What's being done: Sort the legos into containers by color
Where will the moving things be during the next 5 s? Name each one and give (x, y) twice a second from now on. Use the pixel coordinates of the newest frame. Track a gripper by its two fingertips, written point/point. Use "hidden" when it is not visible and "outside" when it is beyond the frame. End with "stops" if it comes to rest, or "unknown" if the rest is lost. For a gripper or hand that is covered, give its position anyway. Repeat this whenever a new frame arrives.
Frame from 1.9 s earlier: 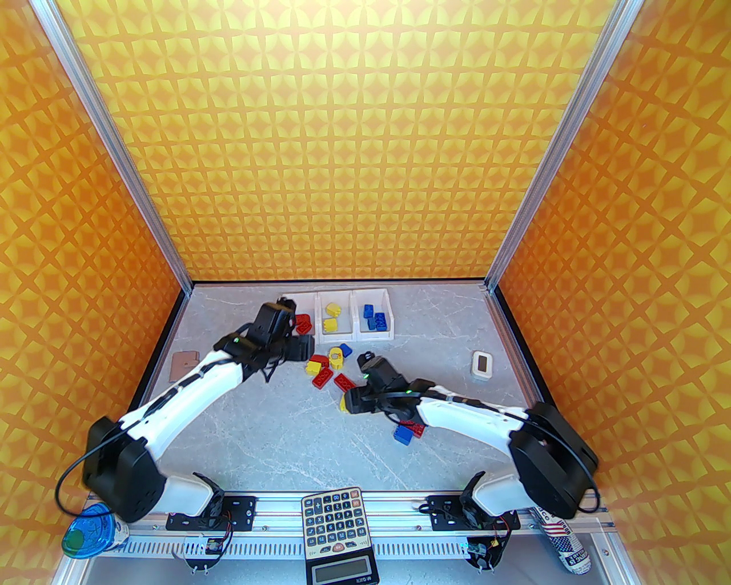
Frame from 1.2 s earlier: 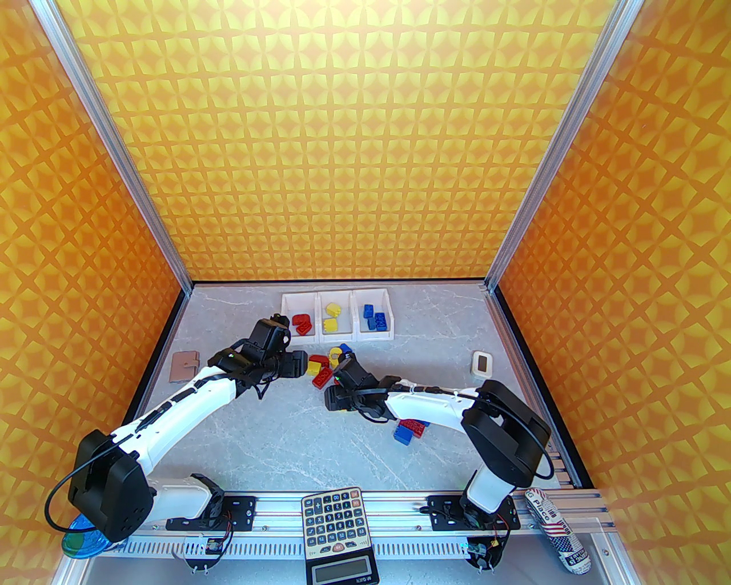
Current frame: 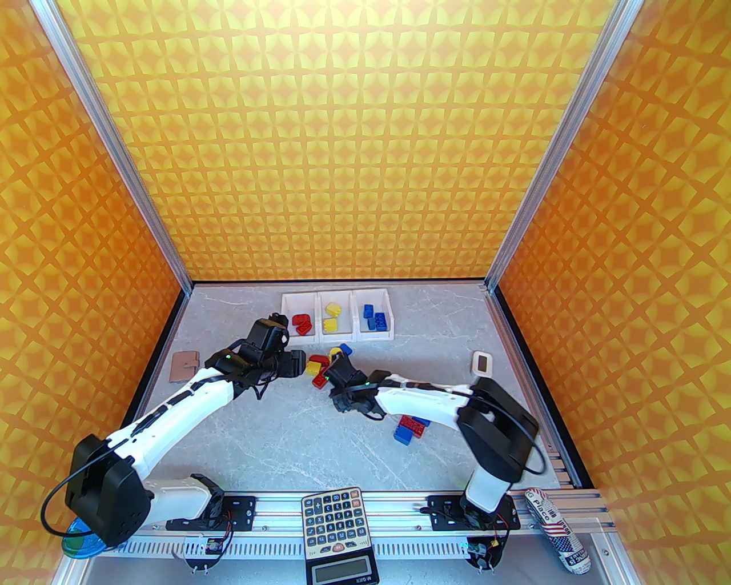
left gripper: (273, 315)/(286, 318) (265, 313)/(279, 316) (261, 313)/(276, 316) (262, 317)/(277, 319) (264, 320)/(279, 322) (282, 323)/(295, 326) (309, 342)/(322, 345) (326, 361)/(341, 361) (336, 375)/(353, 371) (341, 380)/(357, 379) (343, 380)/(357, 382)
right gripper: (339, 402)/(353, 399) (339, 323)/(353, 320) (337, 280)/(352, 277) (335, 292)/(350, 289) (332, 304)/(347, 302) (348, 282)/(362, 279) (368, 298)/(382, 295) (378, 305)/(392, 302) (384, 308)/(398, 305) (388, 310)/(402, 306) (391, 310)/(405, 306)

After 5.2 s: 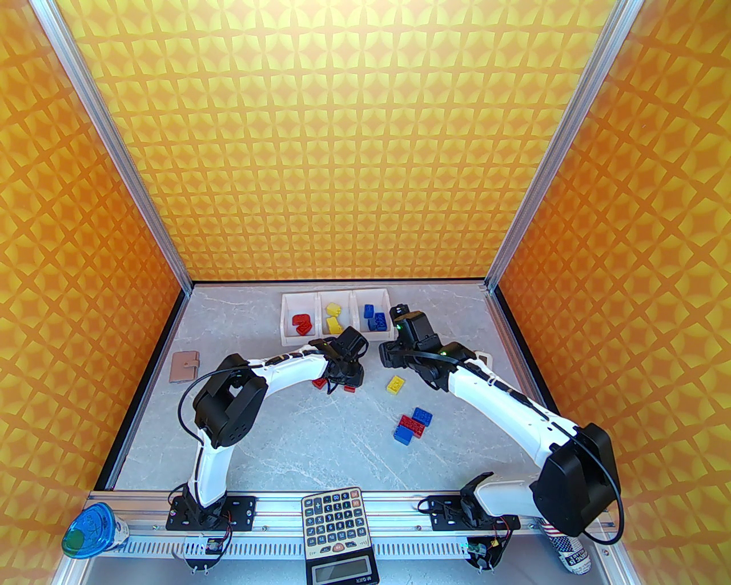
long red lego brick: (349, 383) hidden hidden (310, 315) stops
left gripper: (343, 380)/(356, 382) (327, 331)/(340, 333) (296, 303)/(308, 304) (299, 308)/(316, 310) (286, 308)/(302, 310) (274, 308)/(287, 310) (267, 310)/(280, 312) (265, 312)/(278, 314) (262, 314)/(275, 316) stops
right gripper: (392, 310)/(407, 306) (396, 311)/(411, 307) (400, 313)/(415, 310) (401, 315)/(416, 312) (400, 328)/(414, 324) (399, 340)/(413, 337) (393, 354)/(408, 351) (385, 374)/(403, 372) (383, 384)/(399, 383) (378, 367)/(392, 366) (366, 334)/(380, 333)

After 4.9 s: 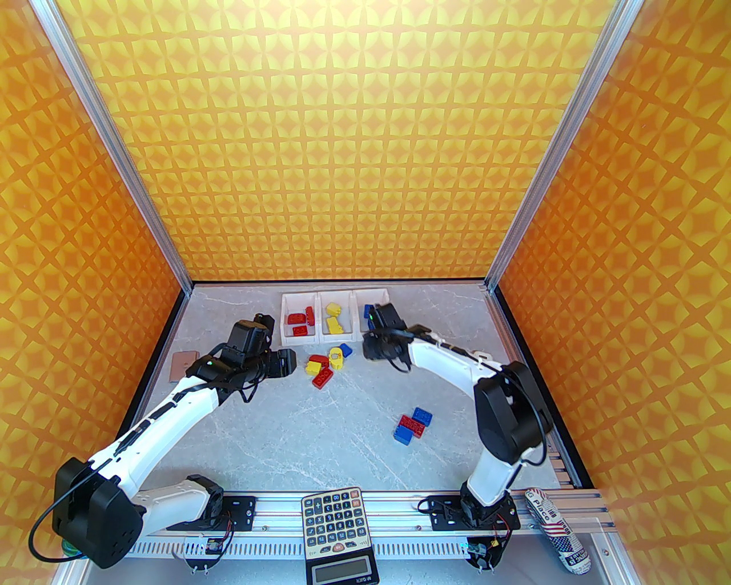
left gripper: (257, 316)/(272, 319) (267, 324)/(282, 327) (296, 336)/(311, 340) (325, 347)/(339, 352) (352, 368)/(367, 374) (377, 401)/(393, 409) (397, 428)/(413, 437) (396, 417)/(411, 424) (384, 357)/(398, 364) (374, 310)/(387, 317) (370, 312)/(385, 319)
right gripper: (371, 343)/(385, 342) (345, 301)/(359, 299) (366, 297)/(380, 296) (387, 294)/(401, 292) (406, 297)/(420, 294) (423, 307)/(436, 305) (436, 315)/(449, 313) (437, 317)/(449, 314) (438, 324)/(452, 321) (440, 330)/(454, 326) (440, 333)/(455, 329)

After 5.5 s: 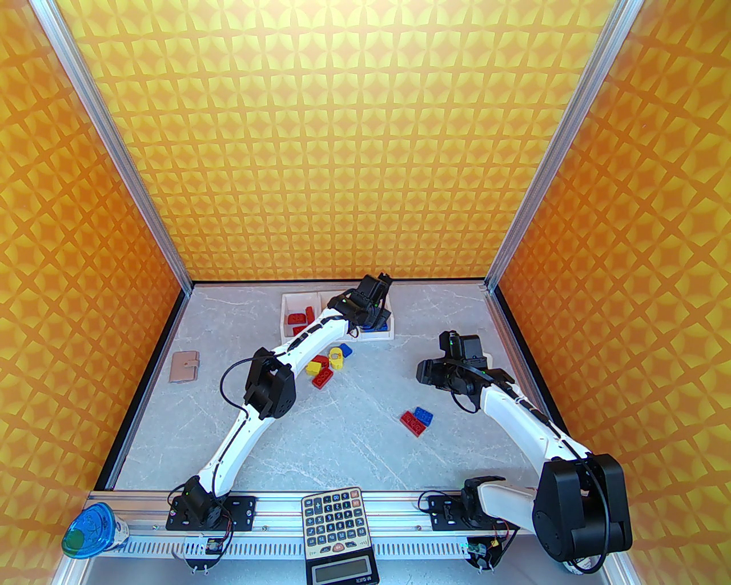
blue lego brick: (423, 417) (423, 417) (423, 417) (423, 417) hidden hidden hidden hidden hidden (367, 316) (367, 316)
left gripper: (367, 314)/(383, 321) (364, 301)/(380, 306) (354, 305)/(367, 311) (352, 315)/(365, 320) (350, 318)/(363, 324) (341, 322)/(354, 327) (328, 327)/(341, 332) (314, 333)/(327, 337) (313, 334)/(326, 338) (319, 346)/(332, 350) (321, 366)/(336, 373)
right gripper: (441, 336)/(456, 333) (441, 340)/(456, 337) (440, 367)/(453, 363) (426, 393)/(442, 397) (418, 411)/(432, 416) (413, 385)/(427, 390) (394, 344)/(408, 347) (371, 301)/(385, 303) (367, 310)/(383, 311) (391, 288)/(405, 287) (403, 294)/(416, 290)

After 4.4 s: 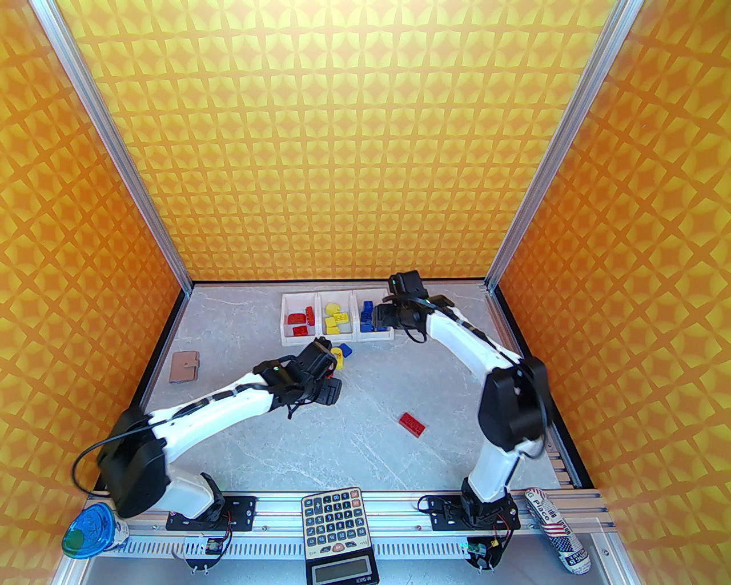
long red lego brick: (323, 378) hidden hidden hidden hidden hidden hidden hidden (303, 323) stops
left gripper: (319, 340)/(331, 345) (322, 365)/(337, 371) (318, 372)/(332, 380) (314, 353)/(328, 360) (310, 333)/(323, 339) (306, 313)/(319, 319) (301, 309)/(314, 313) (296, 304)/(309, 308) (292, 301)/(304, 304) (288, 303)/(301, 306) (284, 305)/(297, 308)
right gripper: (388, 287)/(402, 287) (402, 291)/(416, 288) (404, 305)/(418, 302) (407, 307)/(421, 304) (410, 309)/(423, 305) (412, 311)/(426, 307) (410, 316)/(424, 313) (408, 321)/(422, 318) (406, 335)/(420, 331) (404, 380)/(418, 376) (401, 426)/(416, 422)

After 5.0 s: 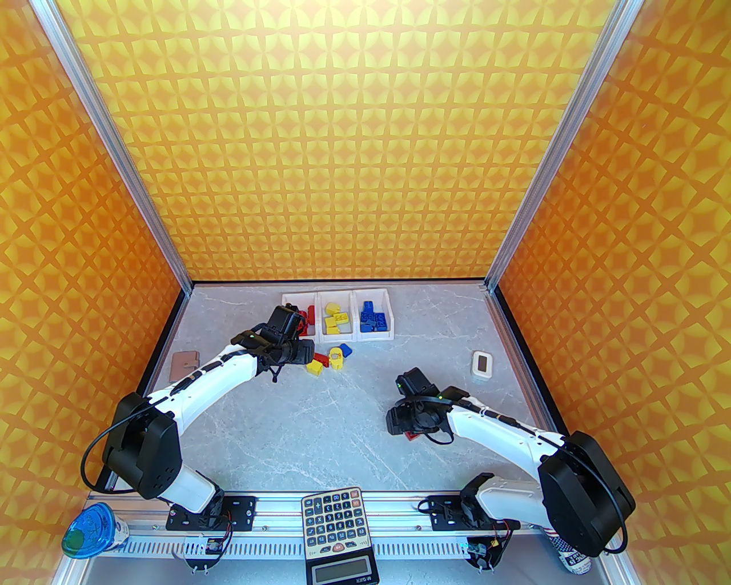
long red lego brick: (409, 428) (400, 419) (395, 414) hidden hidden (298, 313) (298, 313) (298, 312) (298, 312) (298, 312) hidden
left gripper: (284, 305)/(297, 308) (282, 306)/(294, 309) (277, 307)/(290, 310) (269, 310)/(283, 312) (262, 315)/(276, 317) (264, 322)/(277, 324) (279, 336)/(294, 339) (294, 350)/(310, 355) (306, 361)/(323, 367) (307, 363)/(321, 368) (307, 349)/(321, 353)
right gripper: (401, 426)/(416, 422) (393, 415)/(407, 411) (372, 367)/(386, 362) (336, 293)/(350, 288) (313, 275)/(327, 271) (311, 277)/(325, 273) (342, 298)/(357, 293) (373, 318)/(388, 314) (398, 335)/(414, 330) (402, 334)/(419, 330) (404, 335)/(421, 331)

